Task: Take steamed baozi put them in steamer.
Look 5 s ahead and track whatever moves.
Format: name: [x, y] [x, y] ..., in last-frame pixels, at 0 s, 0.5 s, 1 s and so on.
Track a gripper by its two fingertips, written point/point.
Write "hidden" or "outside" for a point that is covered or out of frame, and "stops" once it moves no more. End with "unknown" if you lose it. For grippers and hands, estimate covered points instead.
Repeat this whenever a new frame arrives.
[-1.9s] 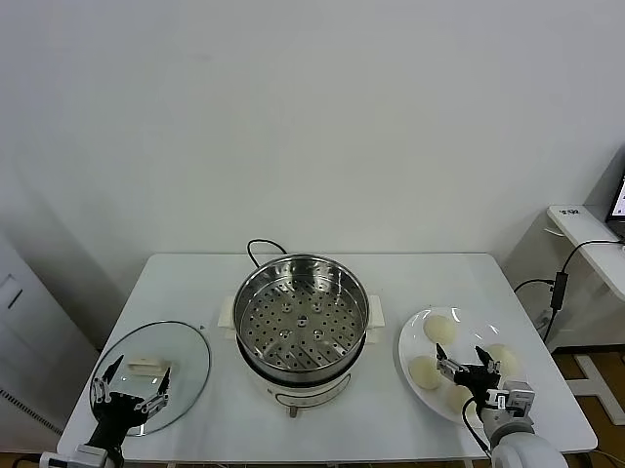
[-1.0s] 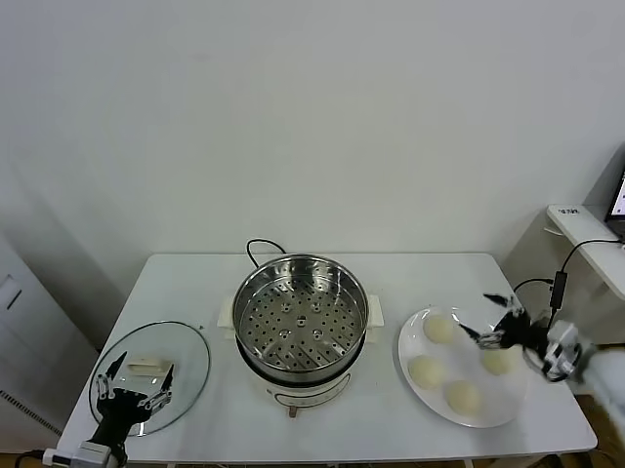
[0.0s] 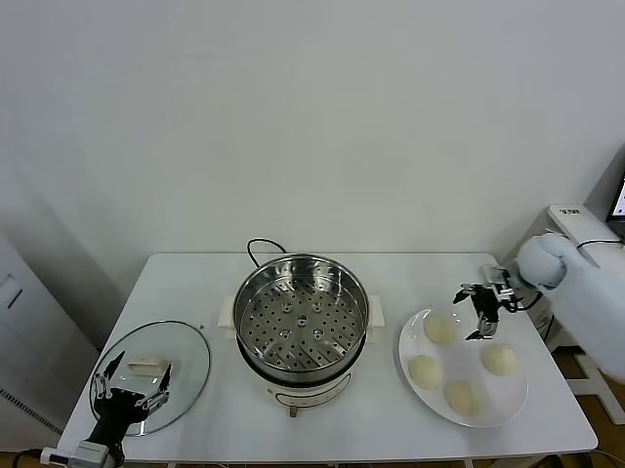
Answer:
white baozi: [439, 329] [439, 329] [436, 325] [409, 265] [334, 259] [307, 285] [300, 292] stops
robot's left gripper: [126, 352]/[170, 364] [123, 355]/[167, 366] [120, 352]/[165, 363] [109, 352]/[155, 362] [97, 351]/[146, 361] [88, 351]/[137, 360] [85, 352]/[134, 360] [83, 351]/[132, 359] [84, 353]/[133, 361] stops
robot's right gripper: [446, 308]/[455, 341] [436, 315]/[444, 340] [435, 301]/[438, 311] [370, 242]/[378, 252] [309, 268]/[321, 274] [290, 287]/[309, 292] [280, 258]/[313, 275] [356, 219]/[371, 251] [419, 291]/[432, 324] [427, 343]/[441, 378] [421, 351]/[434, 386]

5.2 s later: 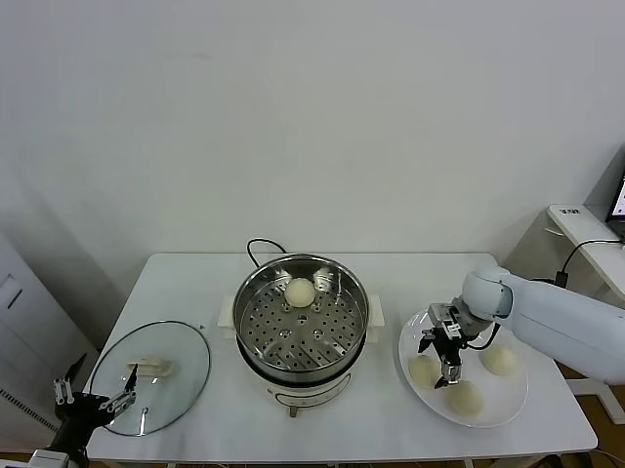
white baozi: [426, 371] [426, 348] [407, 308] [344, 285] [289, 310] [278, 315] [267, 320] stops
robot's left gripper: [88, 355]/[137, 364] [86, 353]/[136, 362] [85, 349]/[135, 358] [86, 349]/[135, 358] [84, 349]/[135, 357] [86, 349]/[136, 357] [93, 344]/[142, 353] [99, 346]/[148, 355] stops
robot's right gripper: [421, 355]/[431, 384] [425, 346]/[430, 361] [396, 271]/[401, 284] [312, 292]/[315, 307] [271, 313]/[272, 329] [269, 299]/[269, 332] [343, 251]/[350, 286] [436, 302]/[453, 337] [457, 361]/[478, 399] [457, 379]/[477, 414] [461, 383]/[469, 399]

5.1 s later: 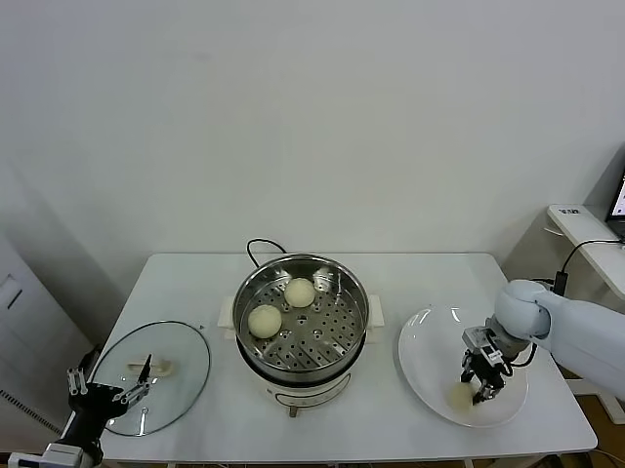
white baozi: [463, 396] [435, 304] [349, 281] [330, 309] [312, 338] [305, 349] stops
white baozi: hidden [499, 359] [499, 359] [499, 359] [499, 359] [499, 359] [499, 359] [499, 359] [499, 359] [499, 358] [454, 308]
robot's left gripper: [101, 344]/[150, 354] [98, 340]/[148, 350] [93, 339]/[144, 348] [93, 340]/[143, 349] [97, 341]/[147, 349] [100, 339]/[149, 348] [107, 336]/[156, 346] stops
robot's right gripper: [459, 374]/[467, 389] [410, 271]/[417, 284] [328, 290]/[343, 299] [294, 338]/[314, 340] [282, 345]/[317, 345] [309, 271]/[343, 295] [437, 256]/[454, 287] [486, 320]/[500, 354] [492, 338]/[505, 373] [497, 346]/[505, 367] [445, 294]/[449, 307]

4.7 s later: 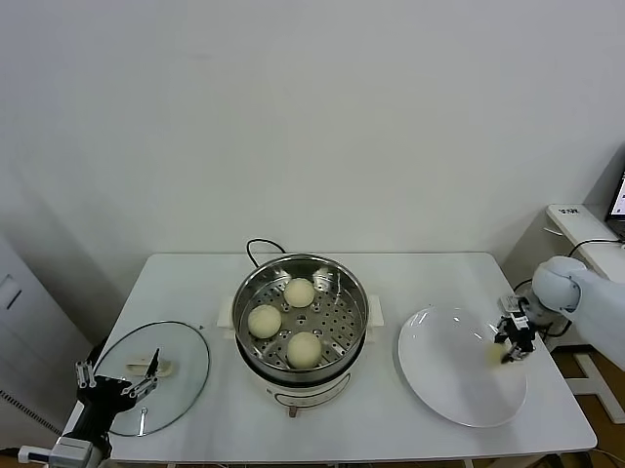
white baozi: [498, 353] [425, 278] [350, 288] [337, 308] [336, 314] stops
robot's left gripper: [110, 338]/[158, 348] [108, 337]/[157, 347] [107, 340]/[156, 349] [104, 340]/[153, 350] [103, 341]/[152, 350] [108, 336]/[157, 345] [112, 336]/[161, 346] [110, 335]/[158, 347] [119, 348]/[153, 371] [138, 357]/[154, 381] [139, 342]/[148, 366]
robot's right gripper: [490, 339]/[495, 353] [401, 262]/[404, 276] [333, 282]/[335, 298] [336, 301]/[338, 323] [333, 282]/[333, 316] [335, 199]/[314, 223] [403, 234]/[372, 243] [441, 324]/[405, 325] [466, 371]/[426, 368] [472, 386]/[431, 383] [474, 389]/[432, 385]

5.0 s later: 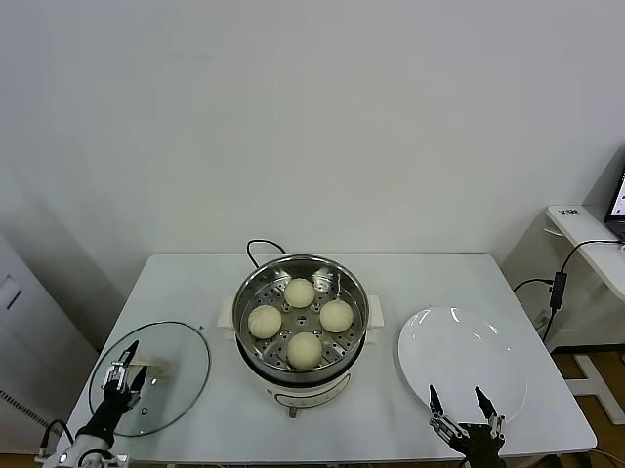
glass lid with cream handle: [150, 377] [143, 370] [136, 362] [136, 326] [197, 314] [256, 306] [294, 307] [300, 311] stops
robot's left gripper: [139, 342]/[148, 366] [143, 336]/[149, 353] [135, 334]/[137, 337] [120, 290]/[122, 292] [189, 277]/[190, 279] [247, 268]/[248, 270] [284, 268]/[285, 271] [296, 273]/[297, 275] [296, 275]/[296, 277] [282, 277]/[288, 295] [245, 269]/[270, 298]
robot's right gripper: [474, 389]/[432, 385] [477, 389]/[434, 386] [472, 387]/[430, 384] [473, 374]/[431, 373] [477, 375]/[436, 374] [476, 380]/[434, 380] [474, 383]/[432, 383] [470, 384]/[429, 385] [470, 383]/[428, 384] [465, 379]/[424, 381] [462, 354]/[422, 356]

